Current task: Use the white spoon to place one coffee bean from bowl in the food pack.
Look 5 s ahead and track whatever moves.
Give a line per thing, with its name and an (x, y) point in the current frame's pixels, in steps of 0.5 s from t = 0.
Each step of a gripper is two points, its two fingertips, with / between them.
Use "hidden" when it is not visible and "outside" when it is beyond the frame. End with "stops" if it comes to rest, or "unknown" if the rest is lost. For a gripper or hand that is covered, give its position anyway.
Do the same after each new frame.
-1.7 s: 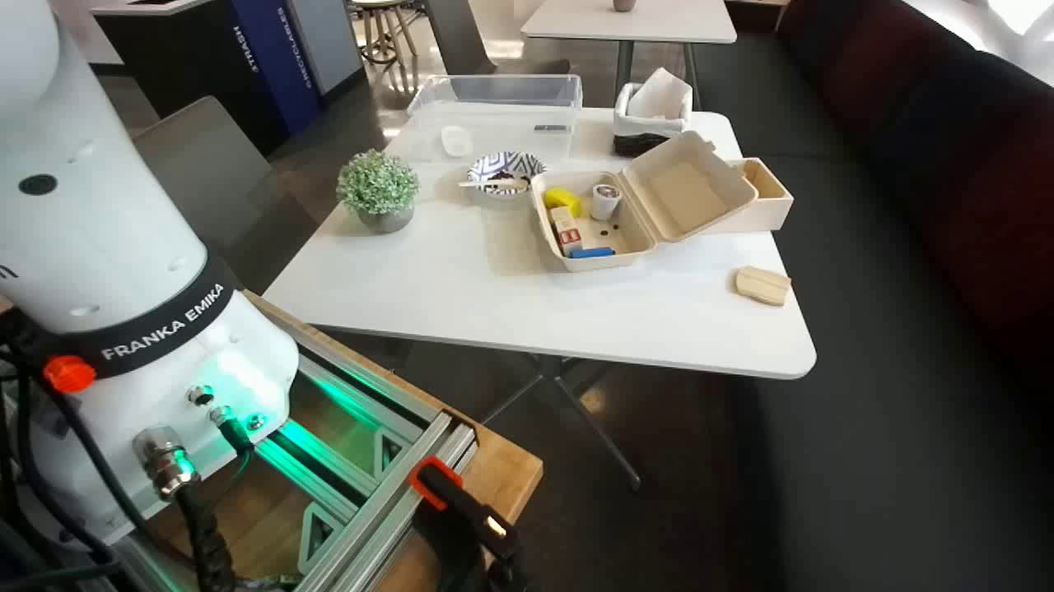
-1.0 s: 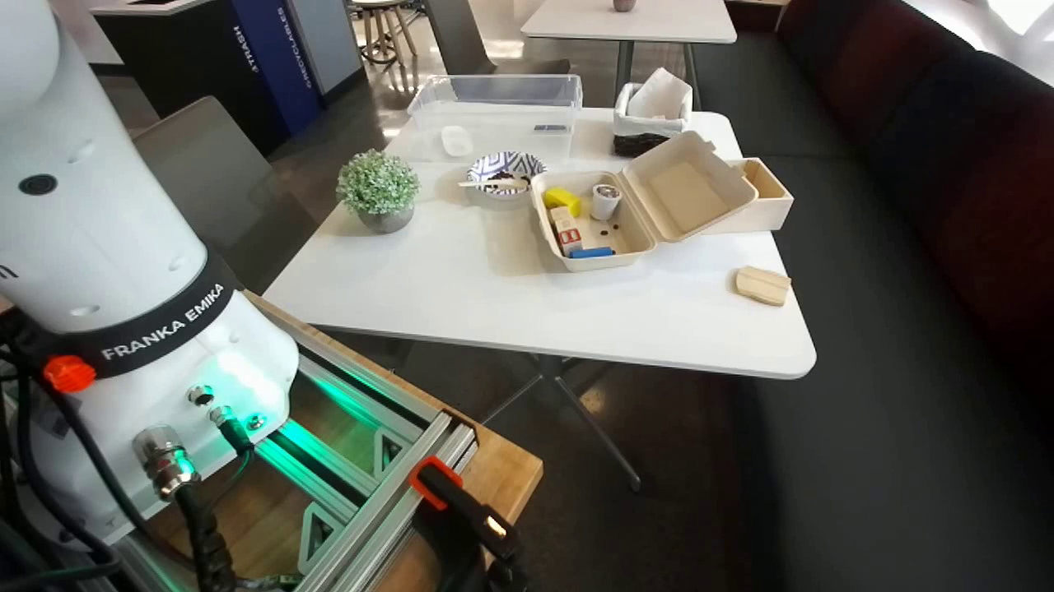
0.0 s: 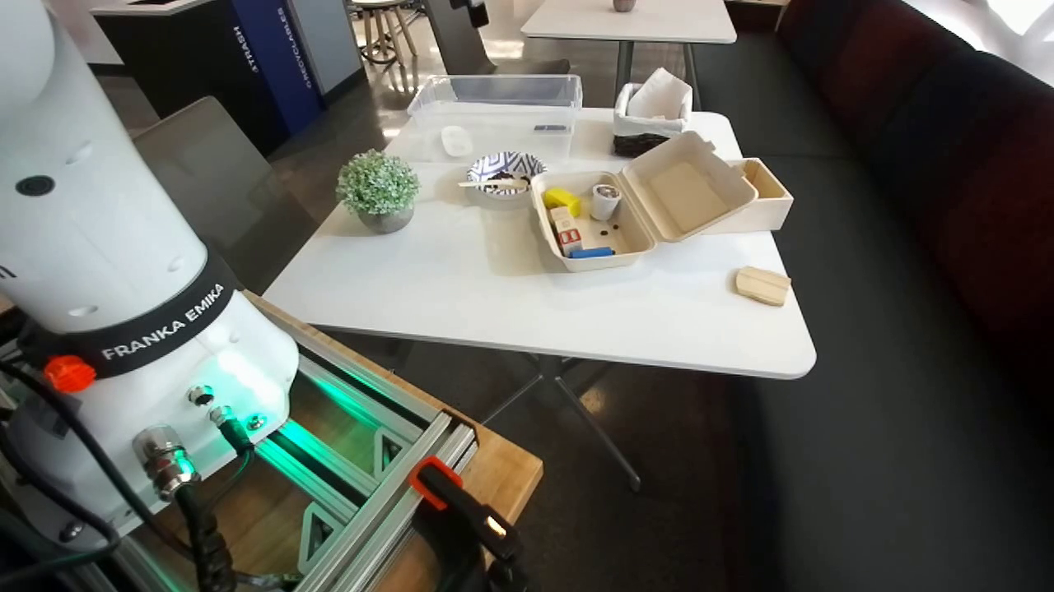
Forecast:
gripper: (482, 25)/(461, 8) (485, 82)/(466, 63) (501, 85)/(480, 69) (495, 132)/(477, 118) (489, 160)/(472, 142) (495, 173)/(479, 154) (499, 181)/(484, 164) (499, 188)/(489, 177) (499, 187)/(495, 182) (498, 185)/(496, 181) (481, 176)/(479, 174)

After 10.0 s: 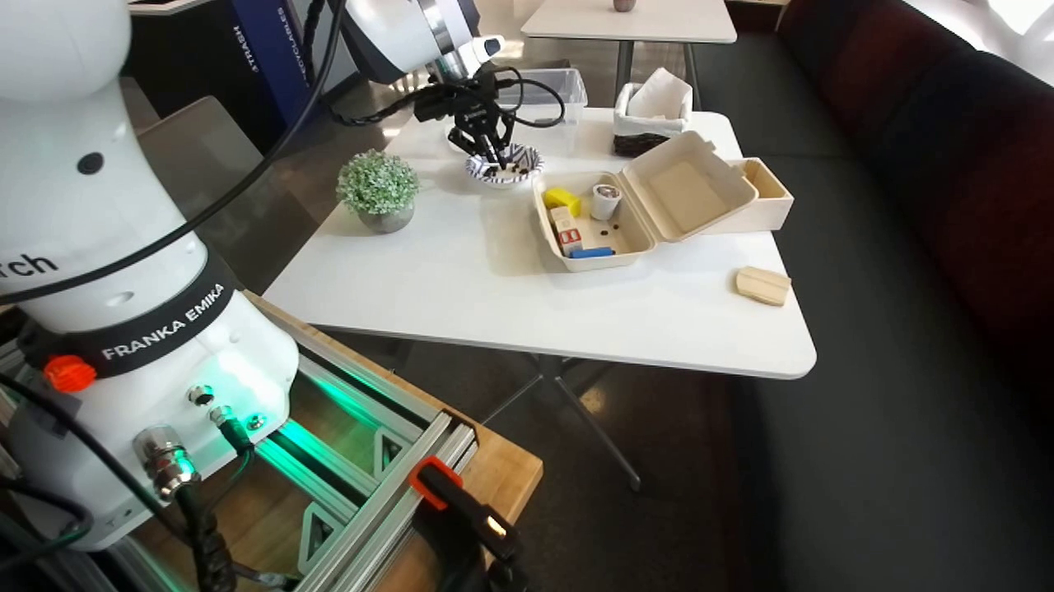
white plastic spoon: (501, 166) (503, 166) (506, 166) (508, 167) (511, 168) (508, 165) (504, 162) (506, 158) (523, 156) (529, 155) (540, 170)
coffee bean: (514, 166) hidden hidden hidden hidden hidden hidden hidden hidden (542, 150) (555, 166)
gripper: (503, 166)/(497, 168) (507, 166)/(500, 168) (507, 166)/(501, 167) (507, 165)/(501, 166) (509, 164)/(502, 165) (507, 163)/(501, 164) (501, 160)/(495, 161) (502, 158)/(495, 159) (523, 150)/(517, 150) (526, 149)/(520, 149) (534, 162)/(527, 161)

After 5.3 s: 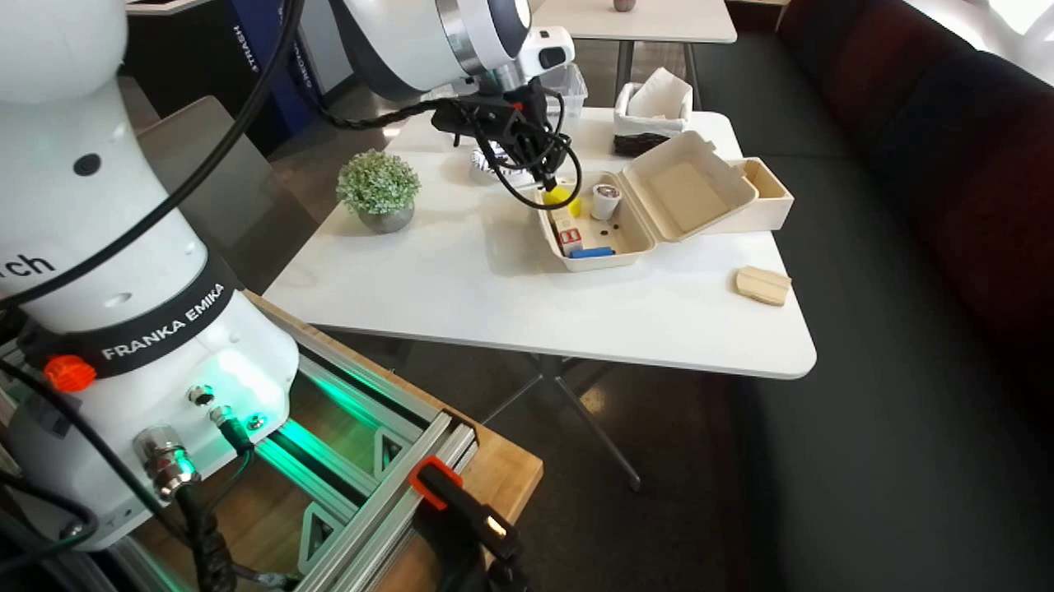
white plastic spoon: (552, 186) (579, 208) (586, 220) (593, 199) (597, 180) (588, 185) (581, 145) (532, 117) (491, 124) (486, 132) (493, 143)
coffee bean: (568, 183) (598, 207) (608, 222) (616, 208) (618, 235) stops
gripper: (549, 187)/(543, 186) (578, 211)/(572, 209) (585, 222)/(579, 222) (597, 199)/(591, 202) (598, 178)/(593, 184) (588, 186)/(582, 191) (587, 145)/(580, 148) (535, 118)/(528, 118) (492, 126)/(485, 126) (482, 133)/(476, 134) (498, 144)/(491, 145)

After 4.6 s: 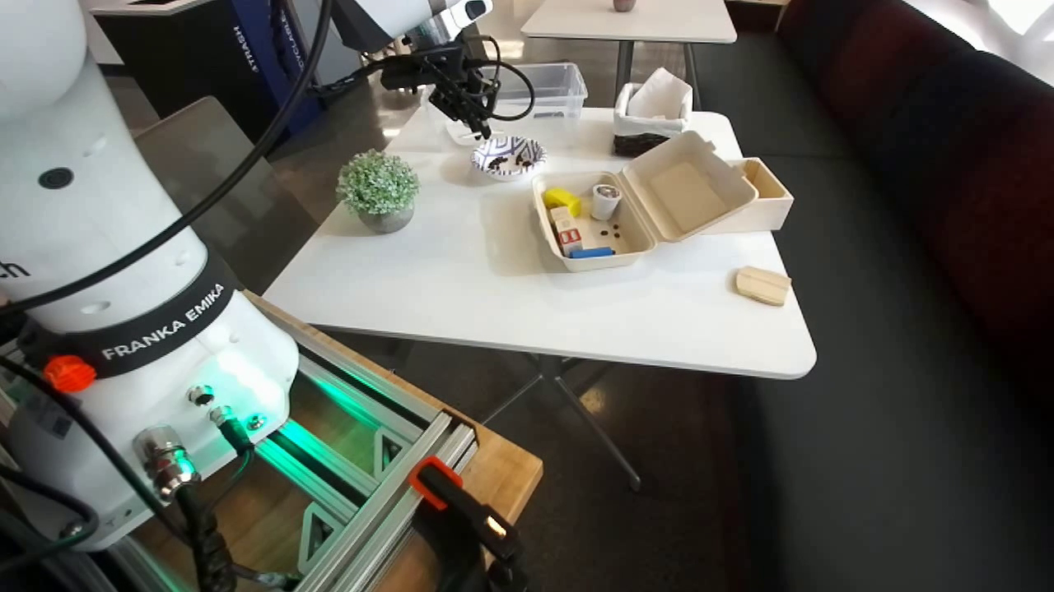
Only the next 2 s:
white plastic spoon: (486, 133) (495, 145) (504, 156) stops
gripper: (486, 135)/(480, 136) (500, 147)/(494, 148) (507, 157)/(501, 158) (521, 155)/(496, 157) (516, 137)/(474, 135)

